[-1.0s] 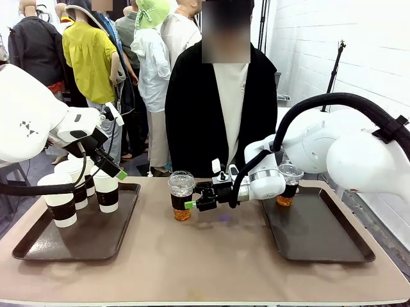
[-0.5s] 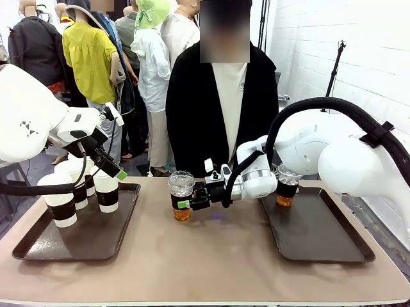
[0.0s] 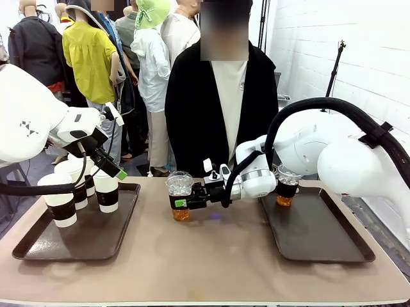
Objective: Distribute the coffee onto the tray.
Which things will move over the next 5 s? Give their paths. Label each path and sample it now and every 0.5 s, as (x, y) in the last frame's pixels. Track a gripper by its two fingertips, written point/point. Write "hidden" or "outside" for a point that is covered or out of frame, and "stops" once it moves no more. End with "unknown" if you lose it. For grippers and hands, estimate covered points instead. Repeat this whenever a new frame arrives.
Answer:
clear plastic cup of iced coffee with black sleeve: (180, 196) (179, 192) (198, 178) (228, 185) (258, 191) (268, 194) (276, 197) (291, 203) (294, 206) (293, 209) (295, 209)
robot's right gripper: (176, 195)/(176, 203) (173, 191)/(174, 198) (193, 179)/(195, 187) (231, 187)/(234, 196) (255, 192)/(258, 201) (254, 193)/(256, 203) (270, 197)/(272, 206) (283, 202)/(285, 211) (286, 205)/(288, 215) (286, 207)/(288, 217) (288, 205)/(291, 220)

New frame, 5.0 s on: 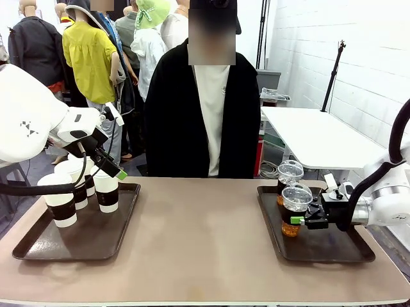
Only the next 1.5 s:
robot's right gripper: (288, 205)/(291, 220) (295, 207)/(297, 221) (311, 215)/(312, 227) (312, 216)/(313, 228)

